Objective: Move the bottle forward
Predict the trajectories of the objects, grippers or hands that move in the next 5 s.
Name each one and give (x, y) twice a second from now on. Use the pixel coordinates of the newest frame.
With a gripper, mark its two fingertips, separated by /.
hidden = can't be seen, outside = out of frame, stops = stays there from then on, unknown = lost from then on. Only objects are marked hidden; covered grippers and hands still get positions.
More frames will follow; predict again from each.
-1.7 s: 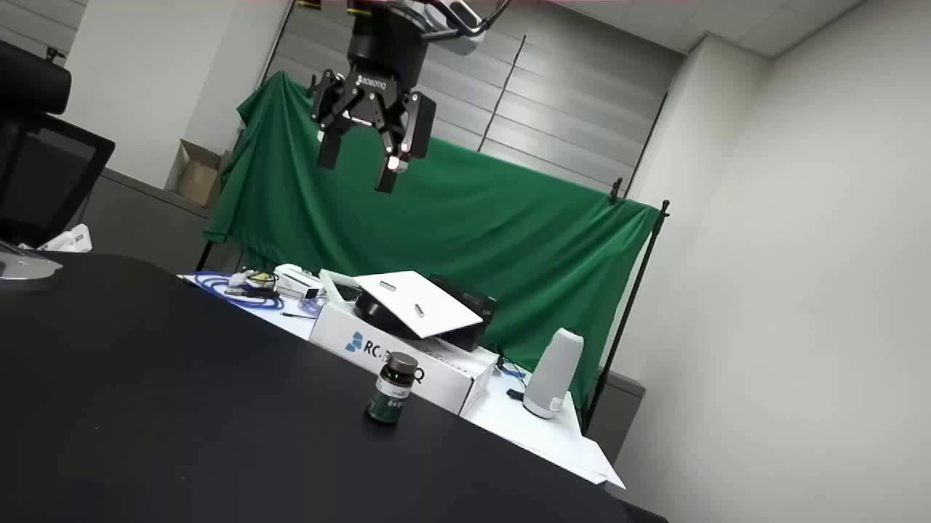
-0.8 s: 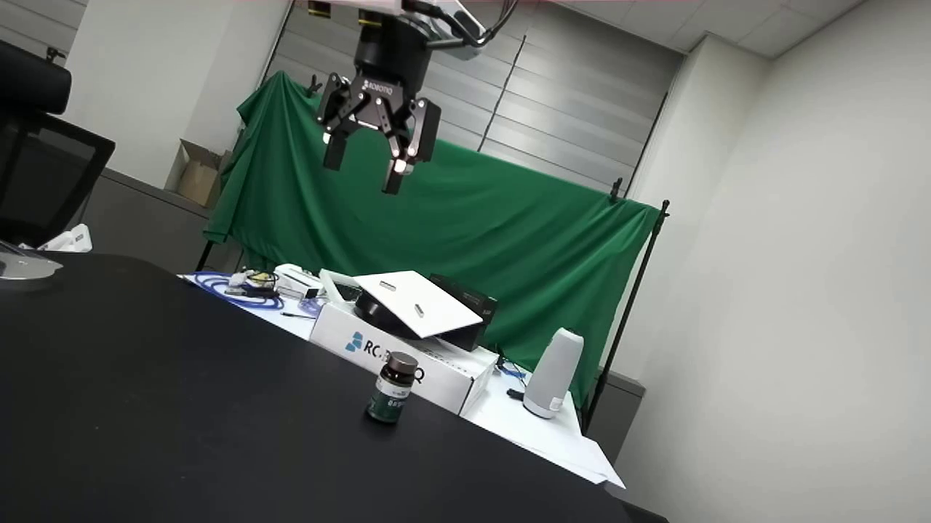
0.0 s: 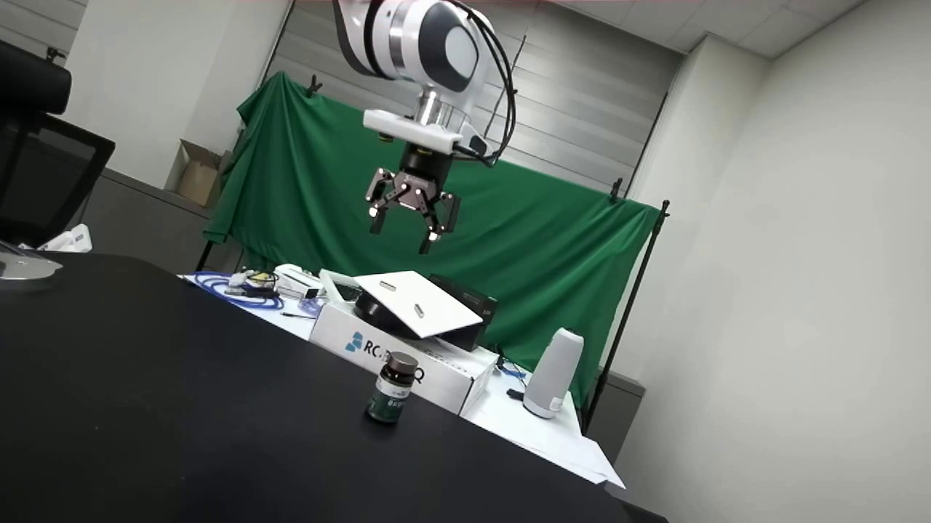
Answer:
gripper: (421, 255)/(376, 237) (437, 295)/(396, 278) (444, 333)/(405, 315) (456, 350)/(418, 330) (451, 355)/(413, 335) (444, 353)/(407, 332) (444, 353)/(407, 333) (429, 360)/(392, 339) (425, 366)/(388, 345) (424, 372)/(390, 353) (420, 376)/(404, 368)

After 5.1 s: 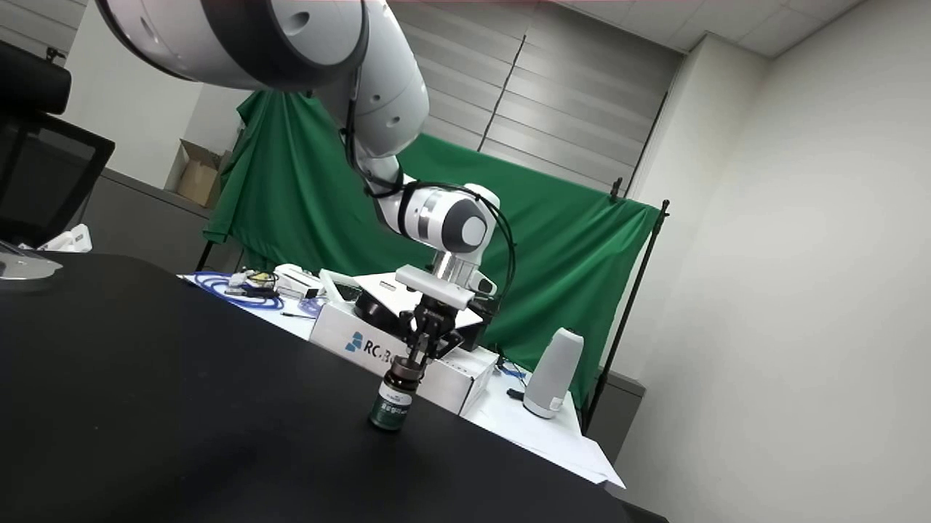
brown bottle with green label: (396, 395) (396, 395) (395, 395) (394, 395) (392, 395) (390, 394) (375, 381) (358, 367) (342, 353) (291, 380) (260, 405)
gripper: (420, 377)/(409, 371) (439, 380)/(410, 366) (453, 382)/(416, 363) (438, 385)/(410, 364) (418, 380)/(397, 360) (410, 383)/(391, 364) (409, 384)/(393, 370) (397, 356)/(375, 343) (367, 339)/(339, 326) (324, 359)/(285, 346) (300, 374)/(252, 359)

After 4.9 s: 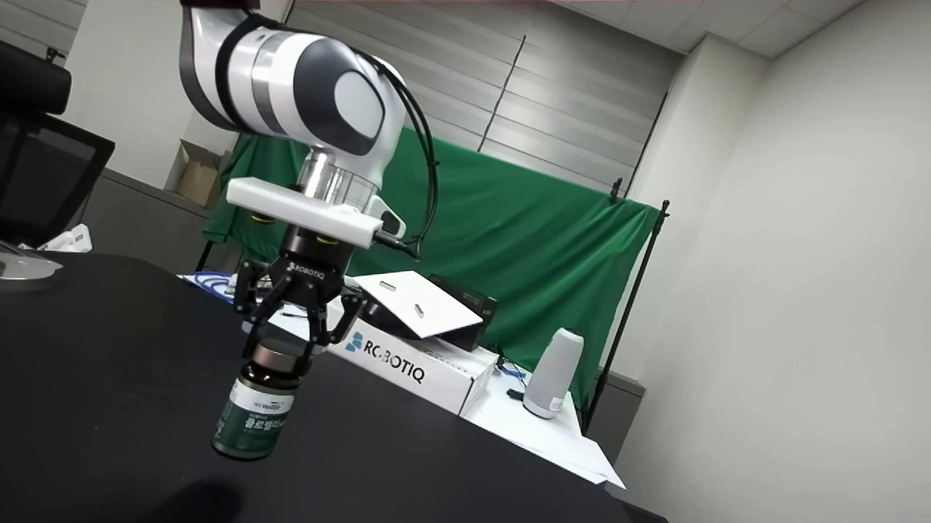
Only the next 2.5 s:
brown bottle with green label: (260, 401) (256, 431) (258, 458) (256, 475) stops
gripper: (301, 373)/(254, 358) (301, 397)/(248, 381) (301, 425)/(247, 409) (298, 444)/(245, 427) (317, 430)/(241, 404) (350, 379)/(272, 352)

